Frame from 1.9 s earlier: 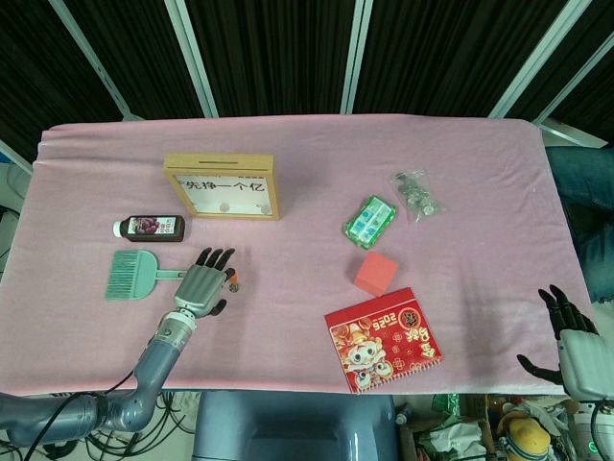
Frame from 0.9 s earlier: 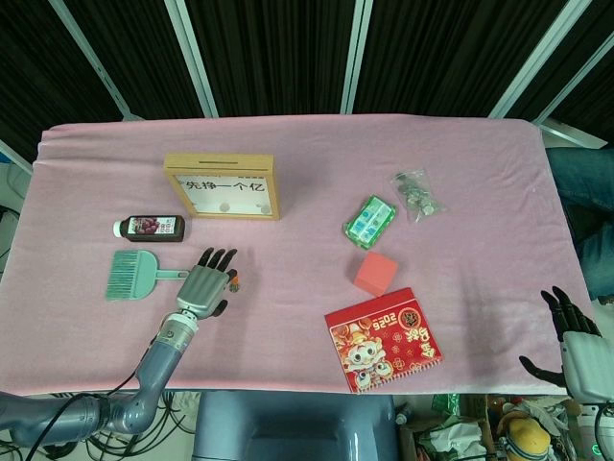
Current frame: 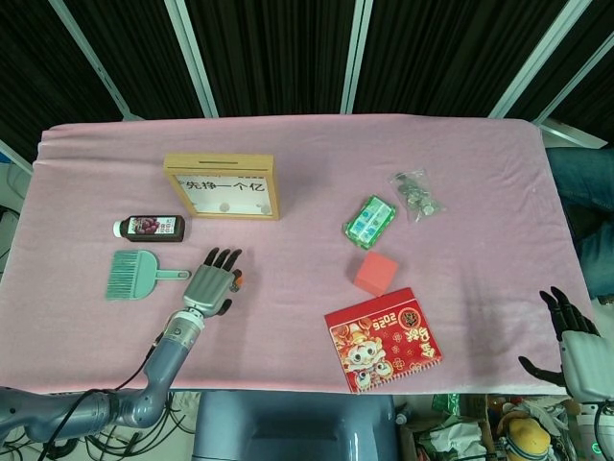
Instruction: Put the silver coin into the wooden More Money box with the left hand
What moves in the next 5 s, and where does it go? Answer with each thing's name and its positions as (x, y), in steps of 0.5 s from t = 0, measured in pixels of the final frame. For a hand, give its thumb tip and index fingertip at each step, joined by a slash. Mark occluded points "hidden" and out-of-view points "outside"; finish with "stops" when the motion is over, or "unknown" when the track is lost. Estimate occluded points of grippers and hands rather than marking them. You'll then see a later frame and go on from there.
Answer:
left hand: (230, 300)/(239, 284) (228, 299)/(237, 284) (229, 297)/(238, 284) (230, 295)/(238, 284) (231, 294)/(239, 284) (232, 292)/(238, 284) (232, 291)/(237, 284) (231, 289)/(238, 281) (231, 286)/(239, 274) stops

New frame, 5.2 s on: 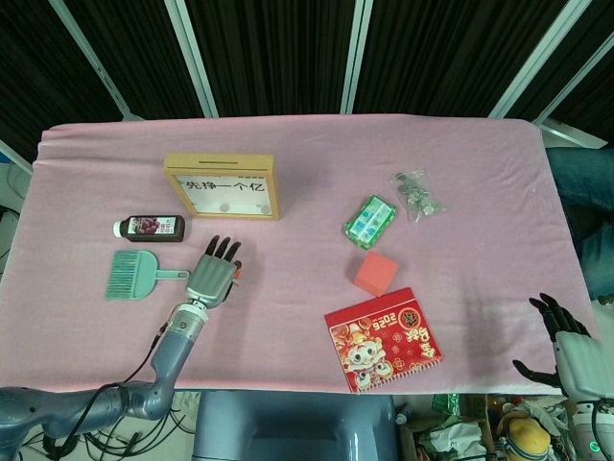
silver coin: (234, 282) (234, 282) (233, 280) (233, 276) (232, 271) (211, 234) (202, 182) (208, 152) (220, 152) (219, 156) (217, 160)
left hand: (231, 283)/(236, 278) (232, 283)/(237, 279) (232, 281)/(236, 278) (231, 277)/(235, 274) (229, 272)/(234, 267) (208, 235)/(213, 229) (199, 182)/(203, 176) (205, 154)/(209, 147) (216, 154)/(220, 146) (216, 158)/(220, 150) (214, 161)/(218, 155)
right hand: (513, 360)/(530, 299) (513, 360)/(529, 298) (513, 360)/(529, 298) (513, 360)/(529, 298) (513, 359)/(529, 298) (515, 360)/(532, 298) (517, 359)/(536, 298) stops

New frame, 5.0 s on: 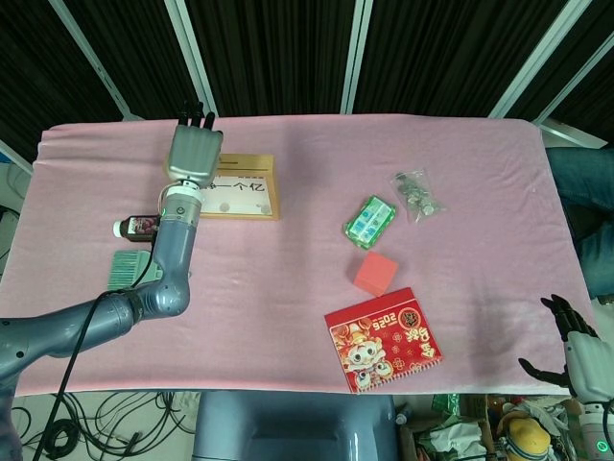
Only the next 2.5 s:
silver coin: (217, 160) (218, 163) hidden (215, 206) stops
left hand: (214, 161)/(218, 155) (215, 164)/(219, 157) (215, 164)/(221, 151) (212, 168)/(223, 128) (165, 206)/(172, 147) (111, 250)/(113, 189)
right hand: (519, 359)/(541, 299) (519, 359)/(541, 299) (519, 359)/(541, 298) (521, 358)/(543, 297) (525, 353)/(547, 292) (528, 348)/(550, 286)

